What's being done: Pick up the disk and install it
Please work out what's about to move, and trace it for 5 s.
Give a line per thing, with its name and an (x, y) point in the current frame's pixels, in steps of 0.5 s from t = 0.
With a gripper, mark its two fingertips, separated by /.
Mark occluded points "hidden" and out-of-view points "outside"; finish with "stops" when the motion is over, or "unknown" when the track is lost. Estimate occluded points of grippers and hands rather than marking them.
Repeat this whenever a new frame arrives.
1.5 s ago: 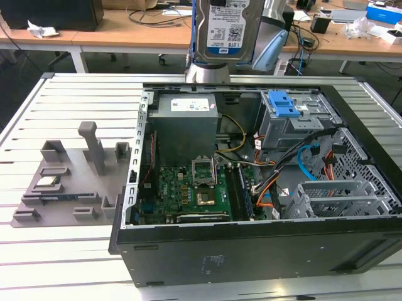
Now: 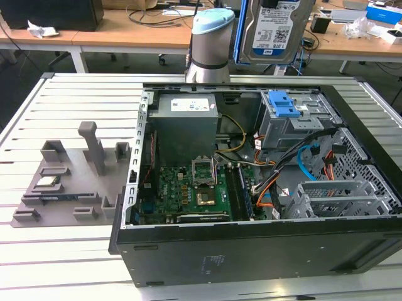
hard disk in blue caddy: (275, 19) (275, 21) (276, 23) (274, 25) (270, 26) (267, 27) (266, 29) (267, 31) (270, 34) (272, 37) (274, 40)
gripper: (268, 1)/(272, 7) (269, 1)/(274, 7) (269, 4)/(274, 10) (267, 9)/(272, 16) (258, 11)/(263, 17) (256, 12)/(261, 19) (257, 15)/(262, 22) (259, 17)/(264, 24) (262, 22)/(267, 29) (264, 25)/(269, 32) (265, 27)/(271, 35)

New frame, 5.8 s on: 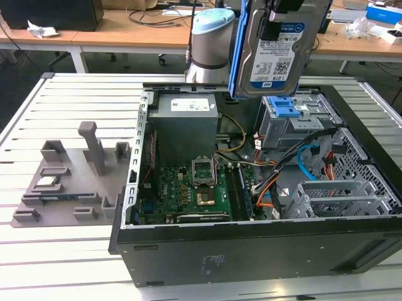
hard disk in blue caddy: (276, 44) (279, 47) (281, 50) (283, 53) (285, 55) (286, 57) (288, 60) (289, 62) (292, 66) (295, 70) (297, 74)
gripper: (268, 32)/(275, 40) (270, 34)/(277, 43) (272, 37)/(279, 46) (274, 40)/(281, 50) (275, 43)/(283, 53) (277, 46)/(284, 56) (278, 48)/(286, 58) (280, 51)/(288, 61) (282, 54)/(290, 65) (284, 58)/(293, 70) (287, 63)/(297, 75)

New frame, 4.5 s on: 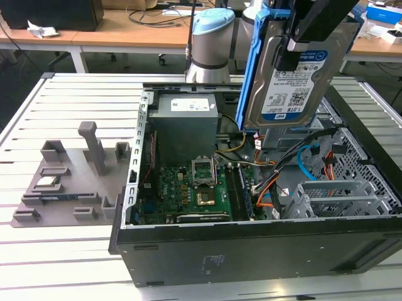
hard disk in blue caddy: (295, 70) (297, 74) (300, 79) (302, 82) (305, 87) (307, 90) (311, 95) (314, 101) (317, 104) (328, 106) (345, 106)
gripper: (284, 58)/(293, 70) (287, 63)/(297, 75) (289, 66)/(299, 79) (291, 69)/(301, 83) (294, 74)/(304, 87) (296, 77)/(306, 91) (298, 81)/(309, 95) (302, 87)/(313, 102) (303, 90)/(314, 106) (315, 91)/(326, 107) (333, 91)/(345, 107)

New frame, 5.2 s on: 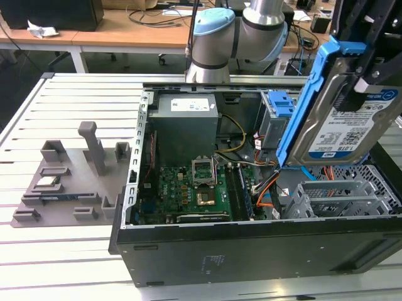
hard disk in blue caddy: (354, 106) (366, 106) (379, 107) (391, 107) hidden hidden hidden hidden hidden hidden hidden
gripper: (342, 92)/(354, 107) (358, 92)/(371, 107) (370, 92)/(384, 108) (380, 92)/(394, 108) (390, 92)/outside (401, 93)/outside outside outside outside outside (397, 115)/outside

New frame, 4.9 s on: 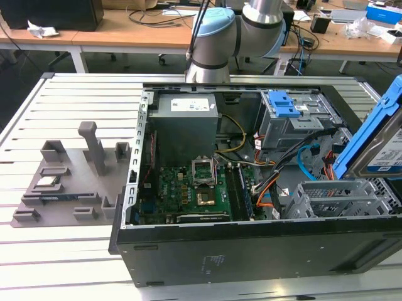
hard disk in blue caddy: hidden hidden (389, 138) (383, 143) (377, 147) (374, 146) (373, 146) (373, 146) (371, 145) (368, 145) (367, 150)
gripper: (400, 114)/outside (384, 120)/(397, 136) (378, 126)/(390, 142) (373, 132)/(385, 147) (368, 134)/(379, 149) (364, 134)/(375, 149) (364, 134)/(375, 149) (364, 134)/(375, 148) (363, 135)/(373, 150) (359, 133)/(369, 148) (358, 137)/(369, 151)

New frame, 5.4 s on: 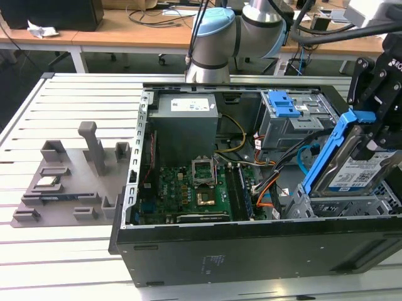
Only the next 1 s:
hard disk in blue caddy: (364, 154) (362, 158) (360, 161)
gripper: (355, 141)/(365, 155) (352, 146)/(362, 160) (349, 150)/(358, 165)

